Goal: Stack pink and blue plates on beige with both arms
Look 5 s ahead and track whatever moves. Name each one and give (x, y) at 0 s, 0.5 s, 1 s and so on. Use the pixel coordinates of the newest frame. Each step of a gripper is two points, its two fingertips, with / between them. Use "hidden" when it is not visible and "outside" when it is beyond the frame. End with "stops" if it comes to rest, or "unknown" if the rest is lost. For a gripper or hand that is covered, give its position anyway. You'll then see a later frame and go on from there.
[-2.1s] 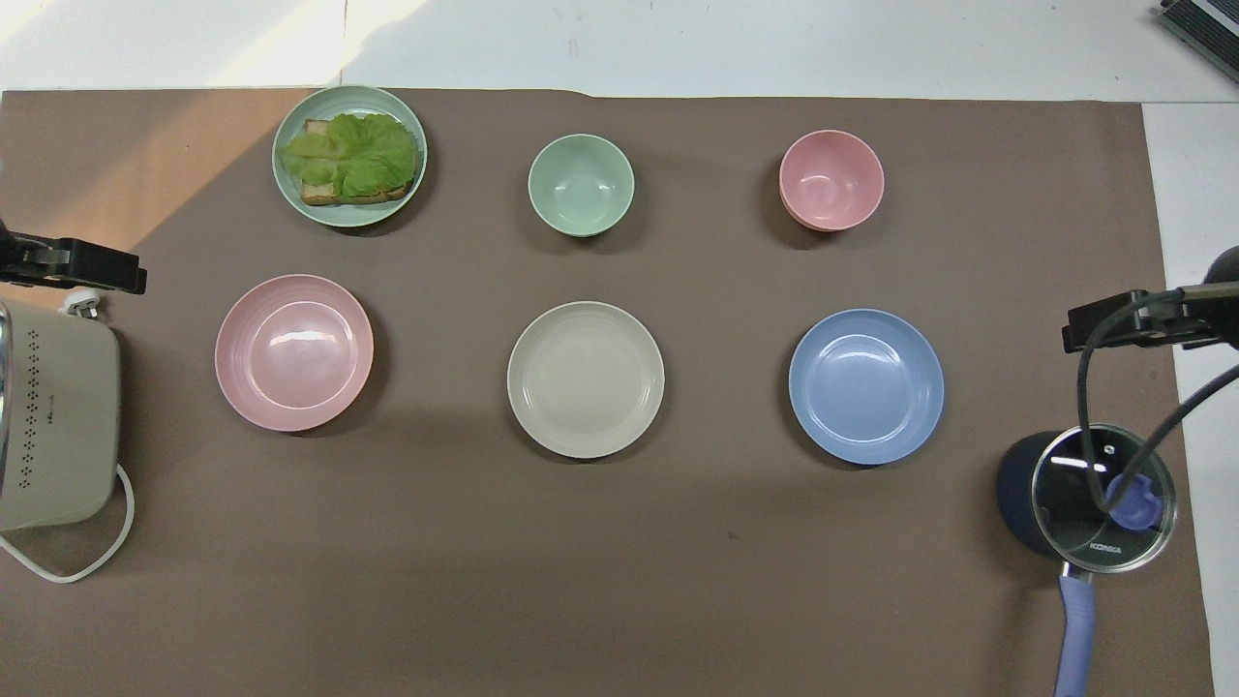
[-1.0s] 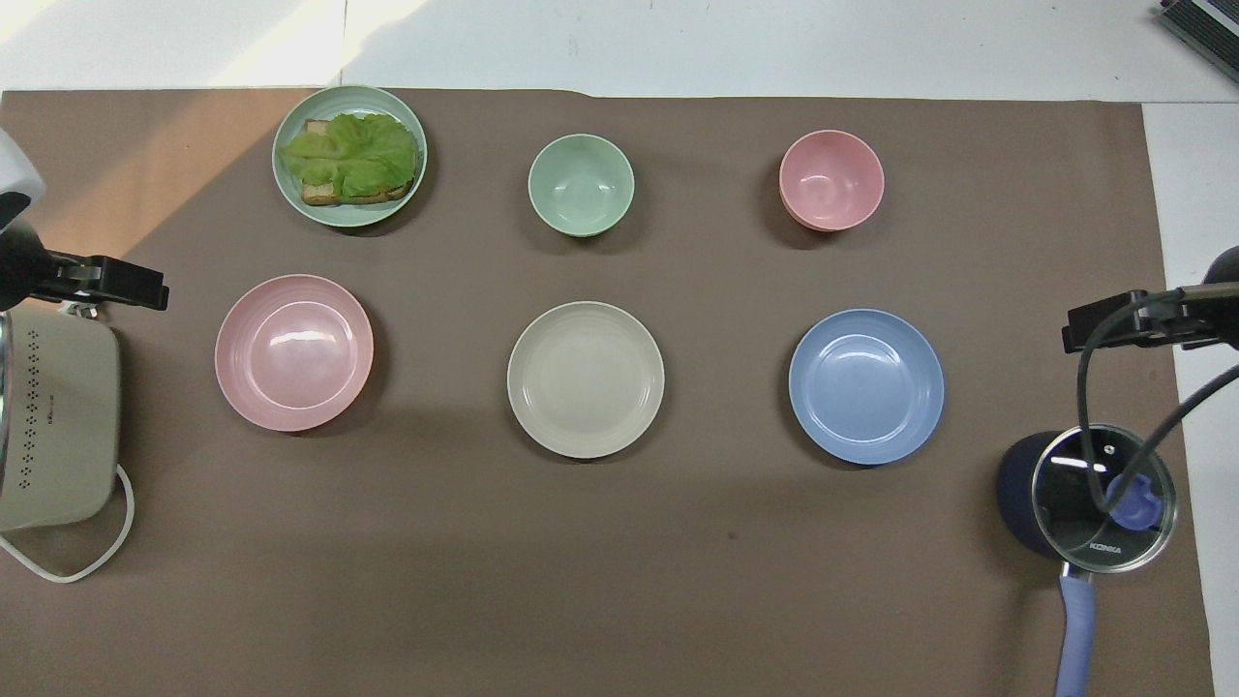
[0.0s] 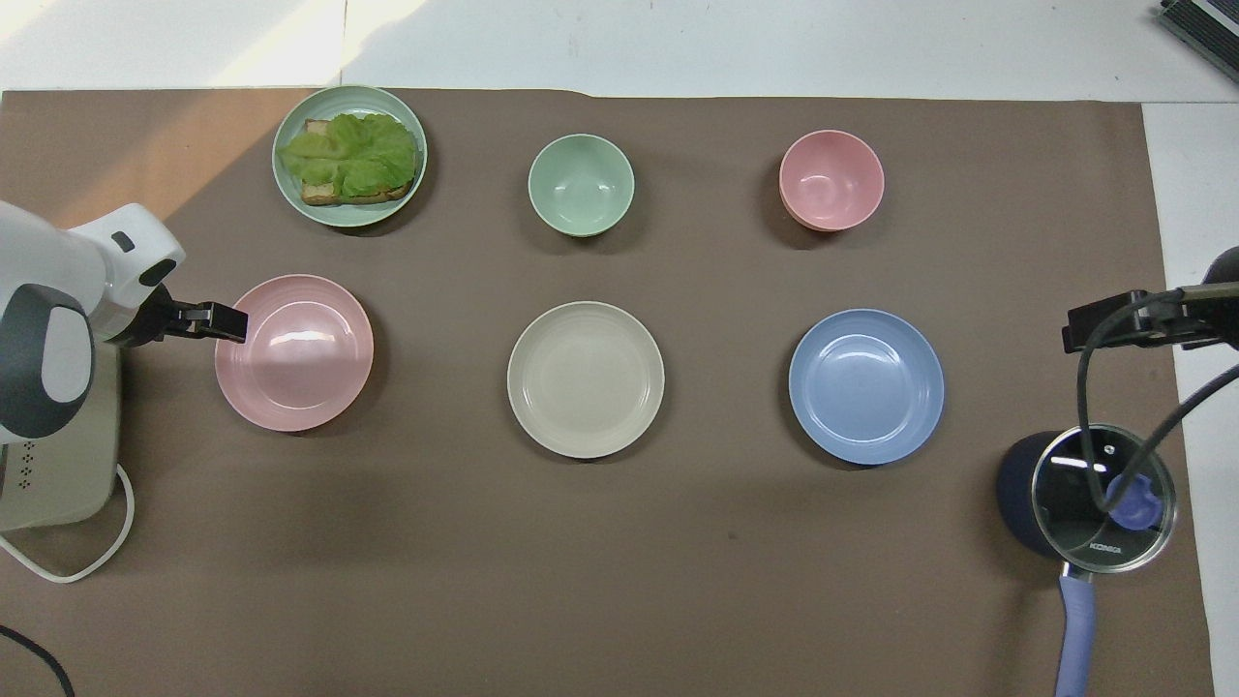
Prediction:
pink plate: (294, 352) (294, 352) (294, 352) (299, 352) (315, 379) (422, 348) (556, 377) (585, 379) stops
robot's left gripper: (235, 330)/(158, 329) (234, 348)/(163, 353) (256, 370)/(189, 380) (237, 382)/(222, 384) (230, 387)/(226, 387) (314, 368)/(310, 369) (476, 389)/(472, 390) (516, 393)/(495, 398) (460, 334)/(390, 350) (313, 276)/(229, 285) (197, 268)/(98, 270)
robot's right gripper: (1184, 335)/(1073, 339) (1184, 335)/(1073, 339) (1185, 335)/(1073, 339) (1186, 335)/(1074, 339) (1186, 335)/(1074, 339) (1186, 334)/(1074, 337) (1185, 334)/(1073, 337) (1185, 334)/(1073, 337) (1184, 327)/(1073, 331) (1147, 321)/(1043, 323) (1043, 333)/(959, 333)

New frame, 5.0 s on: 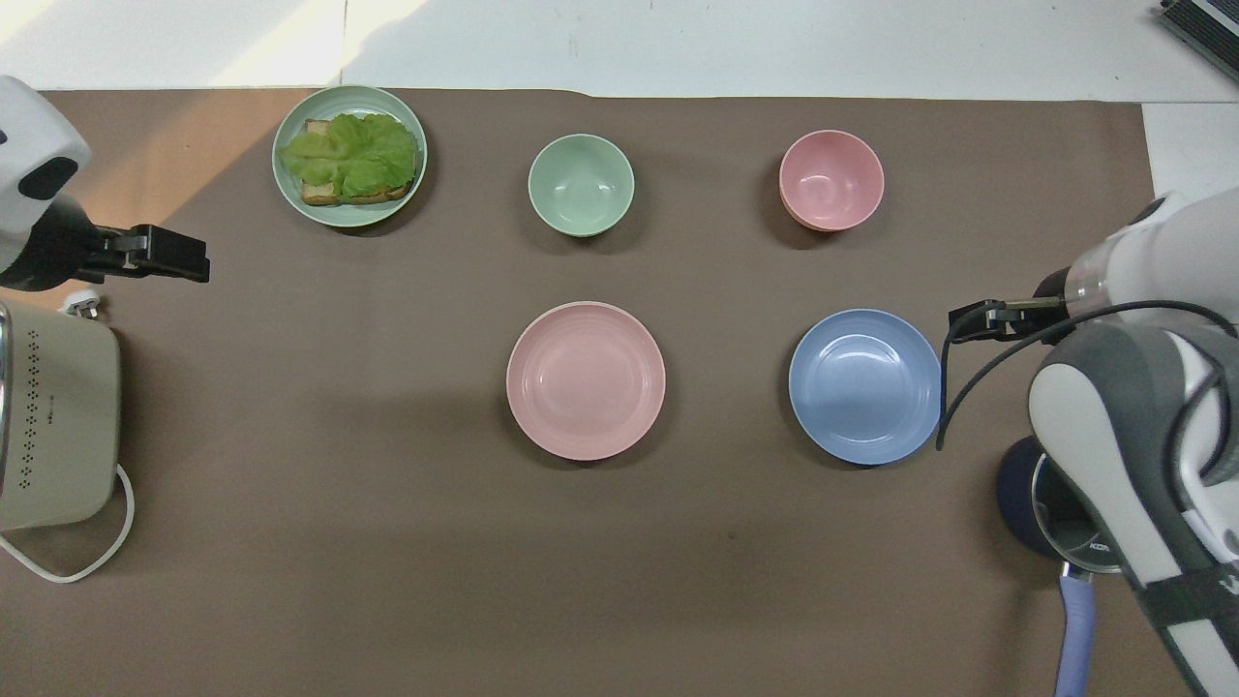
blue plate: (865, 385) (865, 385) (865, 385) (862, 371) (786, 331) (667, 316) (598, 332) (587, 355) (588, 367) (589, 372) (589, 383)
robot's right gripper: (1043, 333)/(959, 333) (986, 367)/(918, 365) (963, 378)/(925, 375) (936, 372)/(931, 371) (896, 335)/(893, 335) (754, 321)/(750, 320) (670, 349)/(667, 348) (667, 372)/(664, 371) (667, 377)/(664, 377) (668, 381)/(665, 380) (670, 391)/(666, 390)

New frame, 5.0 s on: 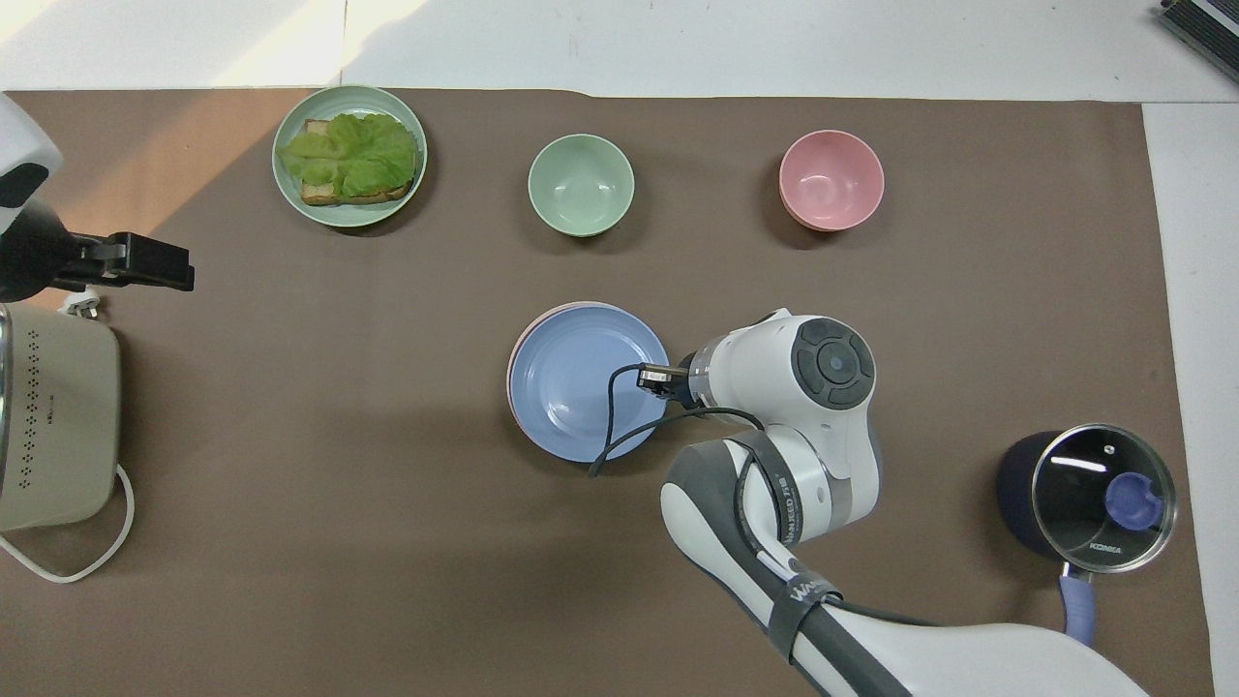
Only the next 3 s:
robot's right gripper: (670, 391)/(666, 390) (691, 380)/(645, 370) (831, 320)/(762, 297) (1039, 288)/(956, 267) (1201, 301)/(1095, 286) (1219, 325)/(1105, 313) (1197, 336)/(1083, 327)

